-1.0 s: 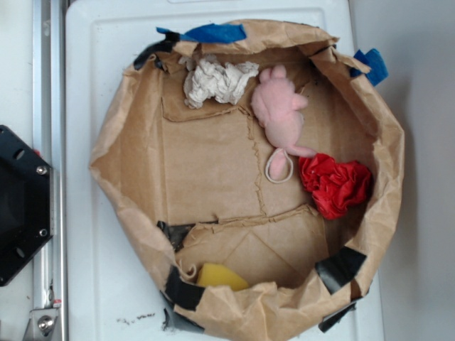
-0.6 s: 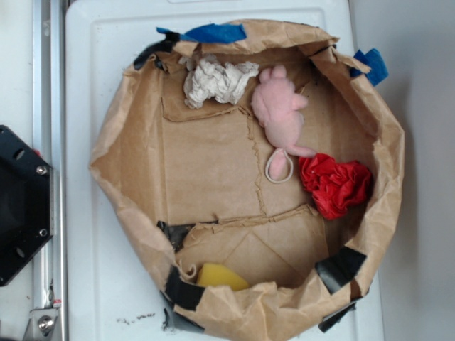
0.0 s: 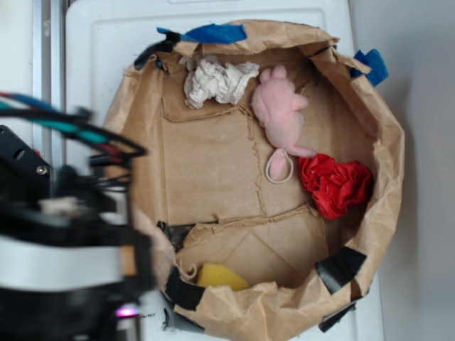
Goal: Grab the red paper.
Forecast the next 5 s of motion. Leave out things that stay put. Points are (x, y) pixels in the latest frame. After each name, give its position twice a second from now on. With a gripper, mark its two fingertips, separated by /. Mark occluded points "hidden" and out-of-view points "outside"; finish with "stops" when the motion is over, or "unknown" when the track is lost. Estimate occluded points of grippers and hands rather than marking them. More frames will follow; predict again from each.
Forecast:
black robot gripper: (92, 206)/(85, 291) (125, 200)/(118, 285) (231, 135)/(217, 217) (238, 108)/(225, 189) (238, 117)/(229, 195) (267, 131)/(258, 209) (269, 146)/(259, 224) (271, 134)/(261, 212) (291, 136)/(282, 210) (306, 140)/(297, 213) (318, 147)/(311, 217)

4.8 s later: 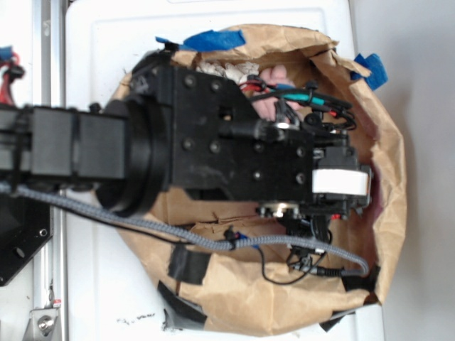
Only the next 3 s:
crumpled red paper: (335, 185) (335, 185) (335, 185) hidden hidden hidden (288, 180)
black robot gripper: (316, 146)/(309, 217) (321, 149)/(312, 218) (327, 153)/(318, 217) (332, 160)/(325, 210) (327, 171)/(323, 198) (313, 169)/(308, 197) (295, 166)/(290, 195)

